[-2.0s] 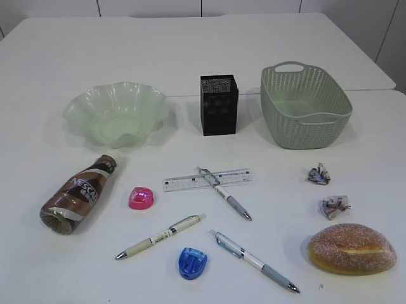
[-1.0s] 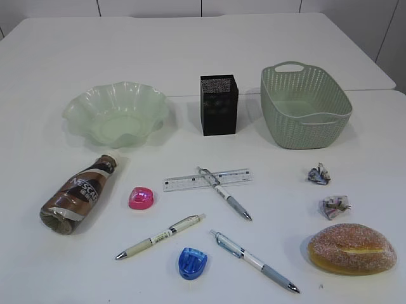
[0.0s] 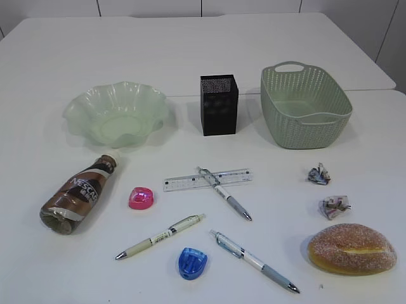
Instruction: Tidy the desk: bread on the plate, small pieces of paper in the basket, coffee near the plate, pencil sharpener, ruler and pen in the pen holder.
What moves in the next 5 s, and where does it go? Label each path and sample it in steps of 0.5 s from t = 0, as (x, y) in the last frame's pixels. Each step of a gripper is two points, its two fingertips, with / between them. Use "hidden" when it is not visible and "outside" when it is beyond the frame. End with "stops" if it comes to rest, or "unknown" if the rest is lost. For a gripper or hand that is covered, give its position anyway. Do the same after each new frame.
robot's right gripper: outside outside outside outside outside outside outside outside outside outside (398, 203)/(398, 164)

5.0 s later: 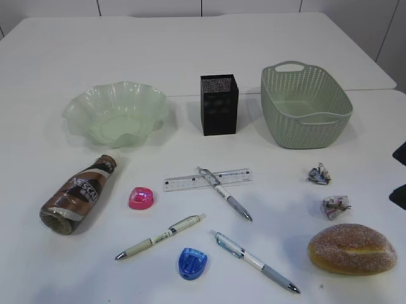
sugared bread roll: (352, 249) (352, 249) (352, 249) (352, 249) (352, 249) (352, 249) (352, 249) (352, 248) (348, 246) (347, 243) (342, 227)
robot's right gripper: (399, 205)/(399, 166) outside outside outside outside/(400, 213) (392, 263)/(384, 220) (395, 268)/(386, 227) (398, 272)/(391, 232) (385, 268)/(378, 230) (381, 265)/(375, 238) (376, 246)/(374, 229)

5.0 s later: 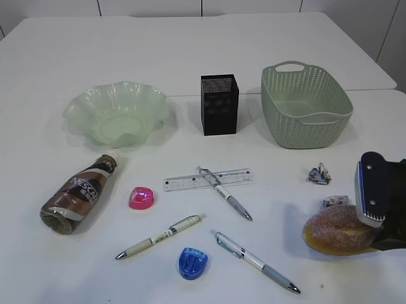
sugared bread roll: (344, 231) (325, 196) (287, 239) (259, 264) (235, 219) (211, 203) (195, 224) (181, 199) (173, 183) (171, 175) (171, 174)
robot's left gripper: outside outside outside outside (56, 207)/(45, 261) (96, 218)/(83, 275) (130, 199)/(124, 250) (148, 181)/(145, 236) (159, 158)/(160, 210) (161, 158)/(163, 195) (162, 161)/(164, 183)
robot's right gripper: (378, 250)/(376, 233) (355, 222)/(357, 205) (325, 251)/(323, 227) (303, 294)/(297, 264) (267, 242)/(267, 220) (246, 235)/(246, 213) (237, 254)/(236, 230) (221, 232)/(222, 208) (209, 213)/(210, 190) (208, 211)/(209, 187) (207, 208)/(208, 185)

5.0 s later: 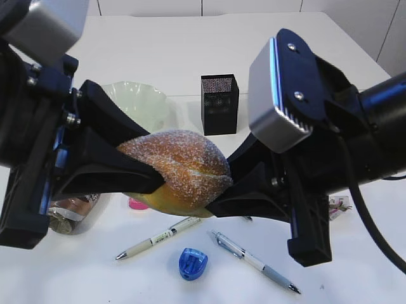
sugared bread roll: (171, 174) (172, 168) (173, 163) (175, 159) (177, 154) (178, 153) (177, 154) (180, 137) (188, 101) (180, 94) (118, 68)
robot's left gripper: (162, 161)/(164, 183) (163, 156)/(165, 175) (164, 153)/(166, 172) (164, 151)/(166, 170) (165, 143)/(168, 162) (167, 143)/(170, 161) (166, 144)/(169, 162) (167, 134)/(171, 152) (172, 94)/(180, 108) (168, 88)/(177, 98) (108, 66)/(118, 69)
robot's right gripper: (207, 208)/(208, 185) (206, 205)/(208, 182) (204, 199)/(207, 175) (203, 212)/(209, 166) (198, 205)/(209, 151) (206, 200)/(217, 147) (239, 195)/(247, 138) (310, 196)/(326, 144) (359, 165)/(402, 137) (373, 183)/outside (362, 187)/(405, 164)

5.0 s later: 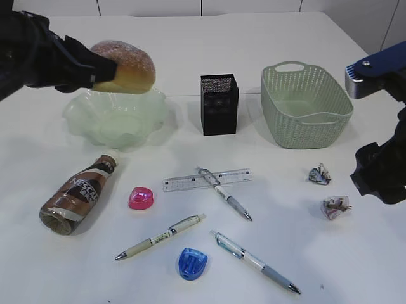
sugared bread roll: (118, 68) (104, 81) (90, 94) (93, 103) (102, 109) (110, 116) (106, 123) stops
robot's left gripper: (108, 66)/(118, 69) (81, 65)/(93, 66) (80, 96)/(91, 97) (103, 92)/(113, 94) (112, 108)/(124, 112) (113, 106)/(134, 114) (112, 107)/(138, 118) (129, 99)/(150, 115) (126, 75)/(144, 96) (73, 109)/(94, 127) (48, 116)/(77, 129)
robot's right gripper: (362, 187)/(405, 164) (356, 186)/(399, 162) (358, 182)/(401, 157) (360, 178)/(403, 153) (360, 177)/(402, 151) (359, 176)/(401, 150) (359, 176)/(401, 150) (358, 175)/(400, 149) (357, 173)/(398, 147) (357, 173)/(398, 147) (359, 175)/(402, 149)

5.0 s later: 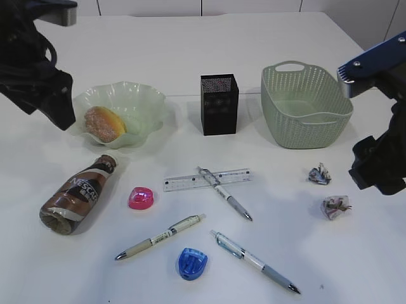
robot's left gripper: (46, 112)/(75, 125) (5, 51)/(38, 59) outside outside outside outside outside outside outside stops
robot's right gripper: (360, 175)/(402, 149) (368, 186)/outside (323, 186)/(364, 166) (281, 212)/(311, 186) (324, 182)/(359, 168) (349, 177)/(387, 165) (333, 193)/(369, 183) (328, 210)/(357, 202) (331, 209)/(359, 202) (324, 209)/(352, 206) (322, 215)/(349, 211)

